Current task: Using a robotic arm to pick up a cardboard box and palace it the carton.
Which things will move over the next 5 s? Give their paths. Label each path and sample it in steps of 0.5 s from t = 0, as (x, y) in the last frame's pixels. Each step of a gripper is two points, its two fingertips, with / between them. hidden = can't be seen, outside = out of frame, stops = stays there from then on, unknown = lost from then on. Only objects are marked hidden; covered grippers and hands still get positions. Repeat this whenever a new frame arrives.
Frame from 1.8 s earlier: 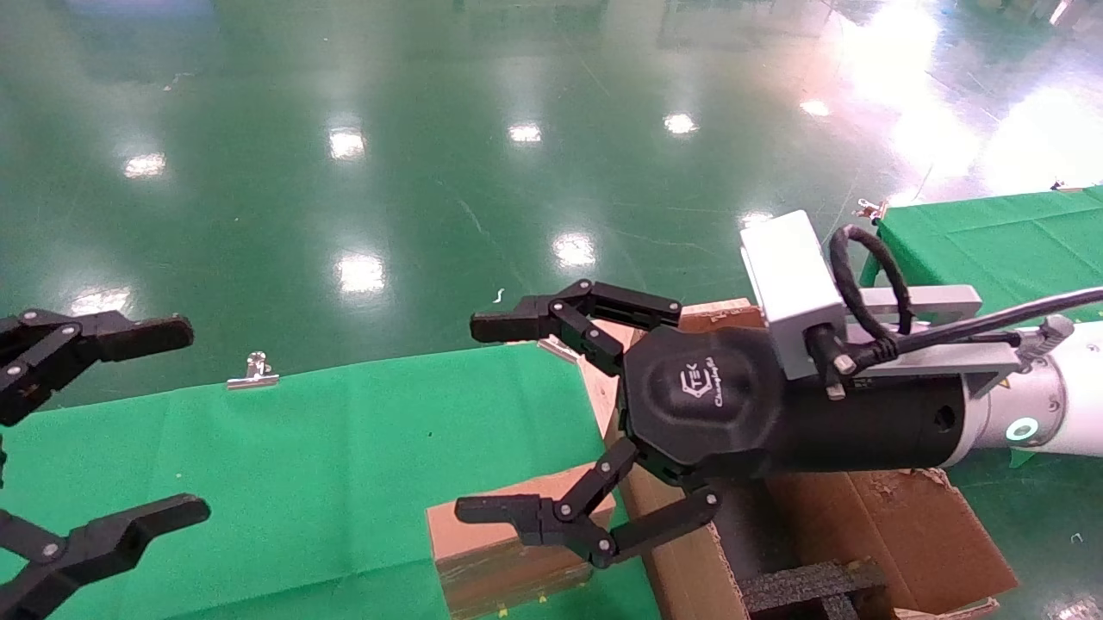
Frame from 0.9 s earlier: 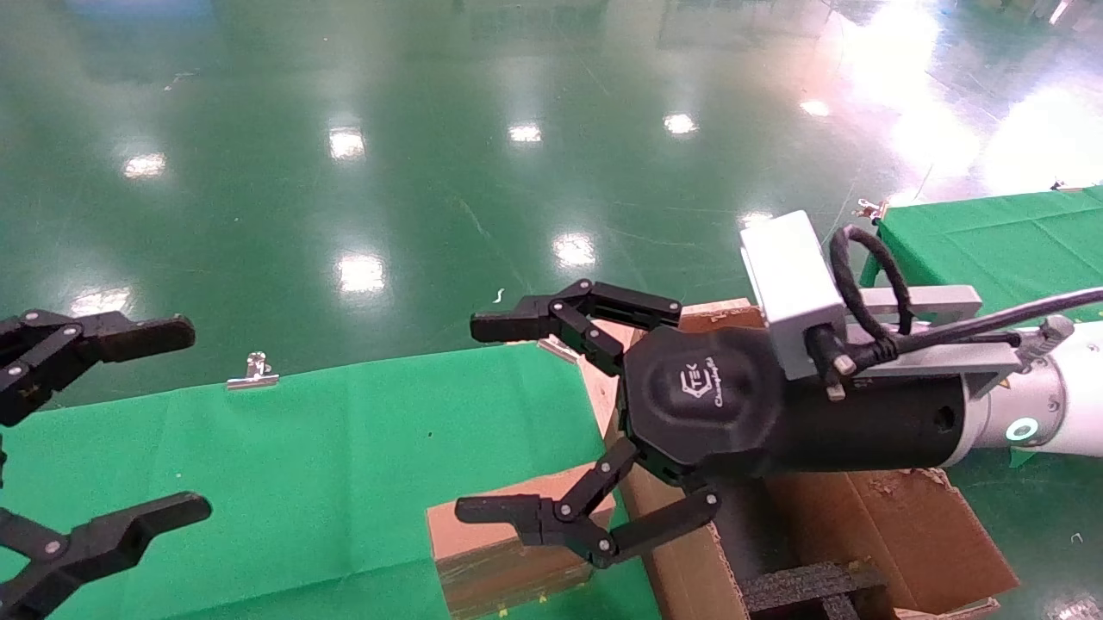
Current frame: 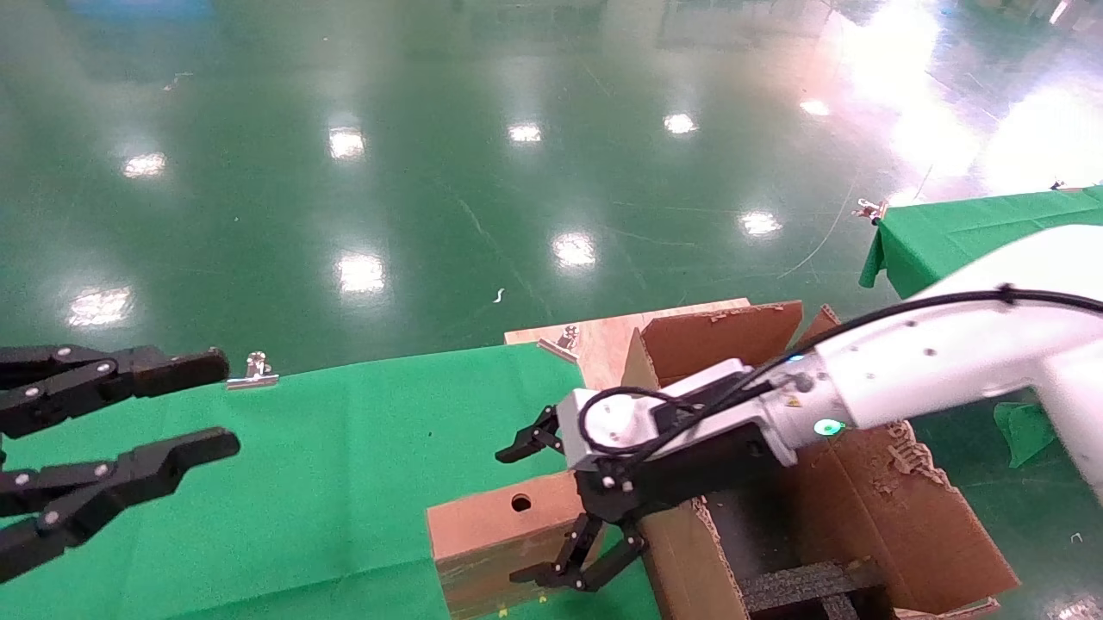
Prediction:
small brown cardboard box: (519, 541) (519, 541) (519, 541) (517, 522) (513, 492) (510, 462) (555, 294) (660, 282) (755, 350) (828, 407) (825, 422)
robot's left gripper: (95, 471)/(85, 387) (102, 437)/(99, 412) (101, 429)/(100, 419) (100, 448)/(95, 403) (85, 490)/(73, 375) (65, 520)/(52, 360) stops
robot's right gripper: (516, 564)/(502, 470) (537, 567)/(509, 486) (546, 561)/(512, 485) (540, 559)/(511, 493) (528, 548)/(512, 510) (521, 438)/(514, 417) (559, 291)/(554, 271) (698, 271)/(695, 252) (833, 360)/(833, 341) (833, 388)/(834, 370) (836, 398)/(842, 384)

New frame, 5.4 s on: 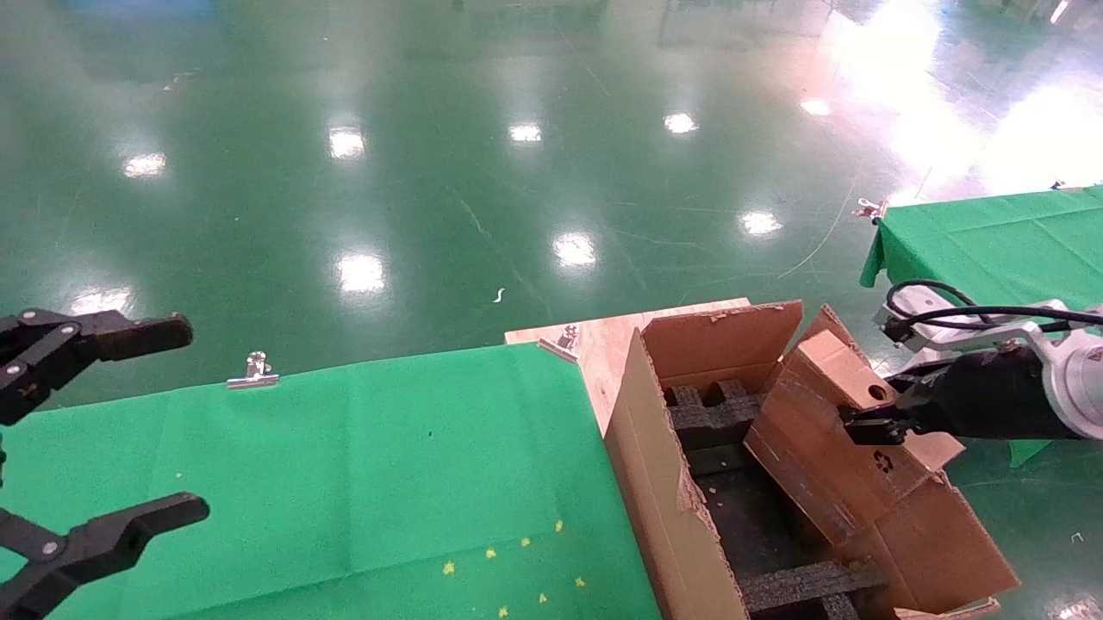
small brown cardboard box: (848, 437) (860, 439) (872, 437) (871, 441) (853, 454) (841, 466) (835, 480) (830, 489) (824, 495) (819, 498) (810, 500)
robot's right gripper: (850, 407)/(860, 397) (891, 399)/(904, 392) (893, 387)/(906, 381) (870, 399)/(882, 393) (855, 414)/(866, 408) (838, 432)/(849, 427) (831, 458)/(841, 453) (824, 479)/(834, 474) (814, 490)/(822, 485) (812, 487)/(824, 480) (809, 480)/(837, 464)

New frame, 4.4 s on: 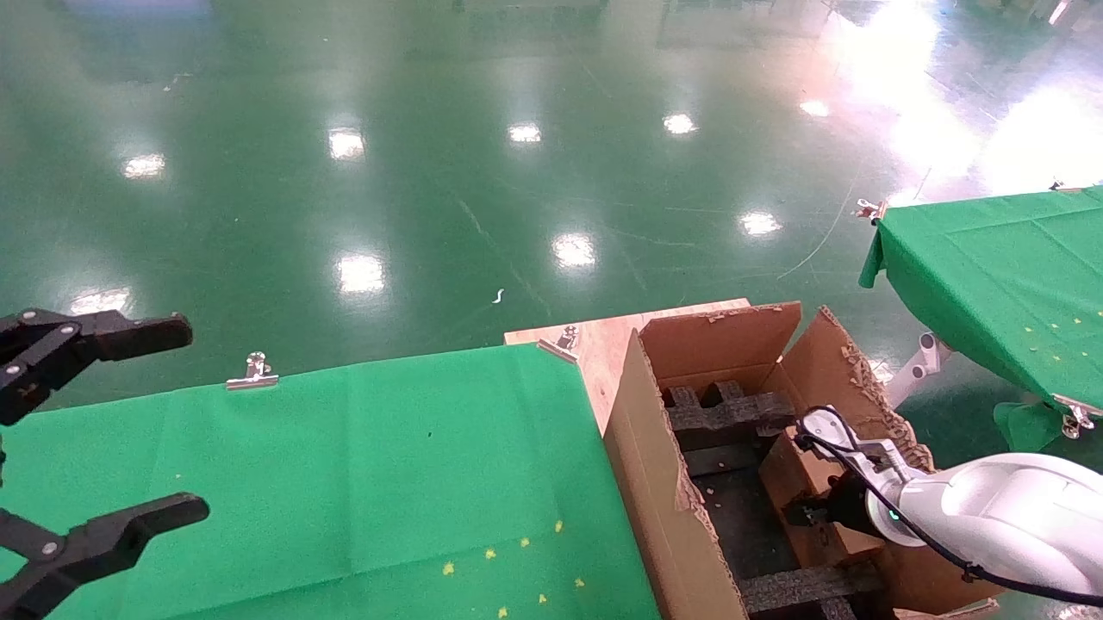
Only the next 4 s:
robot's right gripper: (812, 488)/(822, 483) (810, 482)/(834, 468) (794, 444)/(836, 418) (696, 335)/(740, 293) (624, 283)/(668, 237) (619, 310)/(662, 265) (578, 366)/(616, 318) (517, 416)/(550, 353) (465, 462)/(484, 361)

